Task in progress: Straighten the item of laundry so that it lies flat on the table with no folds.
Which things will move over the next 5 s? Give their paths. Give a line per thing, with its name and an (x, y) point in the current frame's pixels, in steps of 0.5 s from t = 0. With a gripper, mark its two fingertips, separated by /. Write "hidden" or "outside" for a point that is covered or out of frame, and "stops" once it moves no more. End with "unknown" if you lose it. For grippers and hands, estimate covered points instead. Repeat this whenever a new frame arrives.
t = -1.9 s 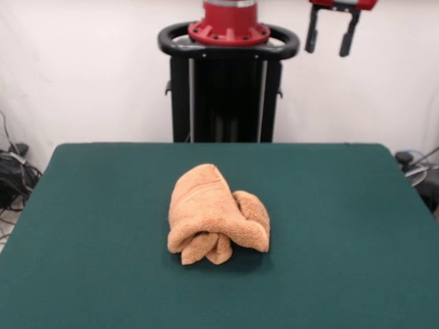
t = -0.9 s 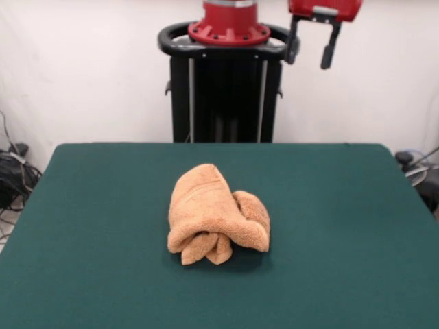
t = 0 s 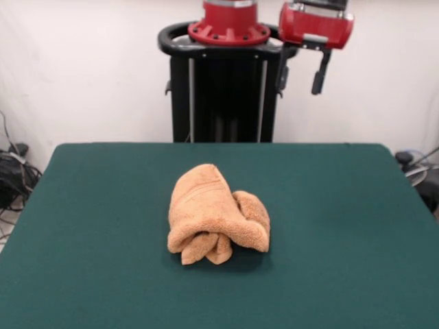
gripper: (312, 92)/(288, 88) (309, 100)/(286, 98) (312, 109)/(288, 106) (309, 116)/(287, 113) (308, 121)/(285, 118) (306, 128)/(284, 125) (301, 135)/(278, 133) (293, 146)/(270, 143) (290, 158)/(268, 155) (279, 179)/(256, 176) (268, 197)/(245, 193)

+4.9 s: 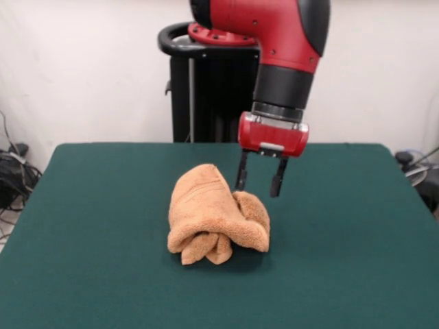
orange towel: (215, 216) (215, 216) (215, 216) (215, 216) (215, 216) (215, 216) (217, 216) (220, 215) (223, 214) (225, 213) (228, 212)
gripper: (271, 193)/(248, 189) (265, 205)/(241, 201) (265, 212)/(241, 208) (272, 216)/(249, 213) (276, 219)/(254, 217) (269, 217)/(247, 215) (270, 217)/(249, 214) (276, 207)/(255, 204) (279, 205)/(259, 203) (273, 205)/(273, 205) (279, 202)/(279, 202)

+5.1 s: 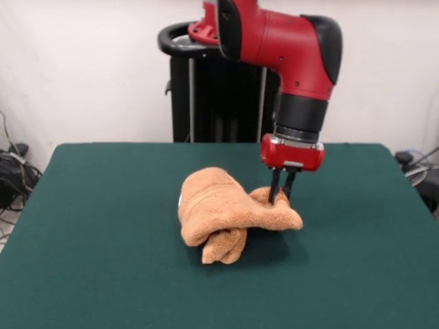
orange towel: (229, 212) (234, 207) (262, 197) (294, 183) (307, 170) (314, 149) (323, 126) (322, 112) (320, 103) (313, 102) (287, 104)
gripper: (279, 202)/(279, 202) (286, 186)/(286, 186) (300, 160)/(300, 160) (320, 130)/(320, 130) (327, 111)/(327, 111) (334, 83)/(334, 83) (342, 42)/(342, 42) (337, 22)/(337, 22) (337, 9)/(337, 9) (330, 8)/(330, 8) (309, 9)/(309, 9)

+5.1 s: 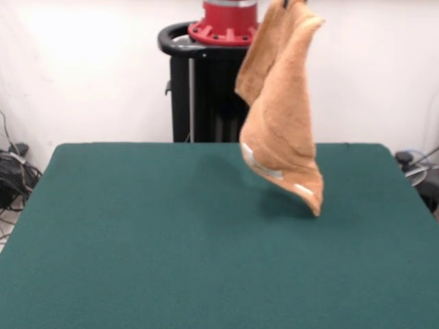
orange towel: (281, 105) (233, 115) (198, 120) (175, 119) (157, 121) (147, 126) (141, 133) (144, 140) (151, 125) (151, 115) (140, 110)
gripper: (291, 8)/(291, 8) (248, 1)/(248, 1) outside (183, 0)/(183, 0) (163, 9)/(163, 9) (145, 19)/(145, 19) (141, 36)/(141, 36) (152, 52)/(152, 52) (158, 27)/(158, 27) (154, 14)/(154, 14) (139, 6)/(139, 6)

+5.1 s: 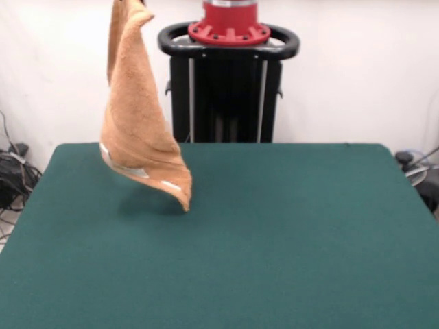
orange towel: (137, 109) (124, 107) (126, 104) (120, 108) (111, 118) (111, 132) (126, 144) (140, 152) (153, 155) (176, 152) (199, 150)
gripper: (134, 4)/(134, 4) outside outside outside outside (126, 30)/(126, 30) (154, 53)/(154, 53) (189, 74)/(189, 74) (218, 85)/(218, 85) (250, 95)/(250, 95) (274, 97)/(274, 97)

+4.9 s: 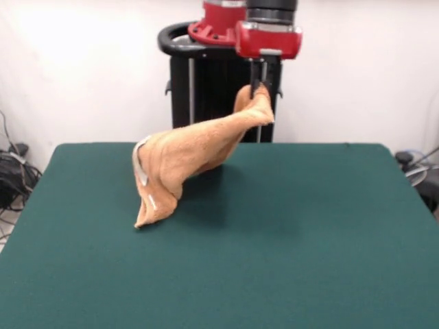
orange towel: (194, 149) (210, 151) (226, 157) (234, 164) (241, 171) (245, 175) (248, 178) (250, 180) (266, 195) stops
gripper: (265, 98)/(265, 98) (286, 98)/(286, 98) (305, 104)/(305, 104) (318, 115)/(318, 115) (324, 129)/(324, 129) (327, 142)/(327, 142) (328, 148)/(328, 148) (331, 154)/(331, 154) (344, 157)/(323, 155) (349, 153)/(327, 151) (349, 136)/(326, 134)

